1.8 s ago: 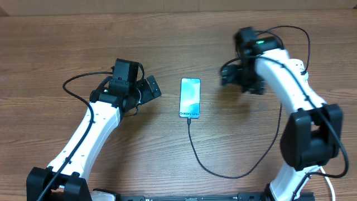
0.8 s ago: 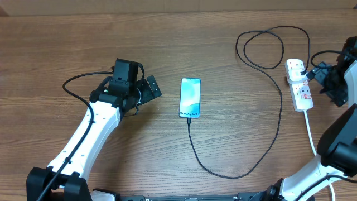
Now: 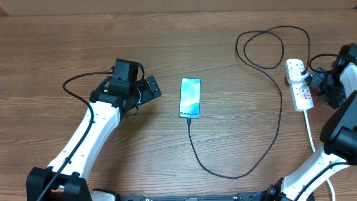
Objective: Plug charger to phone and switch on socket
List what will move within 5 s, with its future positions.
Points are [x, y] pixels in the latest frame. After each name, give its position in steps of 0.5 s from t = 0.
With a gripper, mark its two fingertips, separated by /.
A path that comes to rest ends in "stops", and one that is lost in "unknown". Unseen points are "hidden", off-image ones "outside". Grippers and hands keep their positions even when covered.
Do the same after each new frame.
robot's left gripper: [133, 99]/[156, 88] [133, 99]/[156, 88] [133, 99]/[156, 88] [133, 99]/[156, 88] [133, 99]/[156, 88] [133, 99]/[156, 88] [133, 99]/[156, 87] [133, 99]/[156, 88] [133, 99]/[156, 87] [119, 93]/[144, 80] [118, 93]/[143, 80]
robot's right gripper: [310, 85]/[329, 103] [307, 83]/[326, 101] [306, 84]/[325, 102] [304, 85]/[323, 103] [301, 89]/[323, 106] [296, 78]/[318, 94] [301, 65]/[323, 81] stops

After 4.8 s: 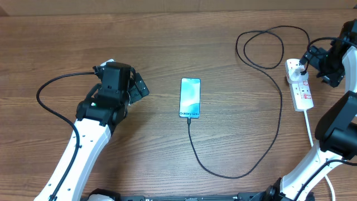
robot's left gripper: [113, 96]/[139, 83] [129, 95]/[150, 85] [126, 104]/[147, 96] [125, 114]/[146, 105] [120, 118]/[142, 114] [113, 122]/[139, 121] [104, 117]/[134, 119] stops

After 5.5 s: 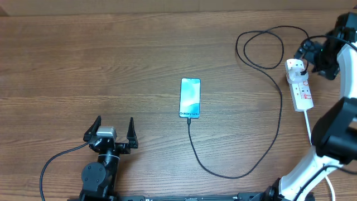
robot's right gripper: [296, 55]/[320, 69] [289, 32]/[318, 44] [282, 32]/[316, 40] [268, 83]/[299, 91] [249, 113]/[278, 117] [251, 113]/[280, 116] [240, 98]/[267, 98] [233, 111]/[257, 109] [231, 121]/[254, 116] [233, 123]/[256, 118] [235, 121]/[259, 114]

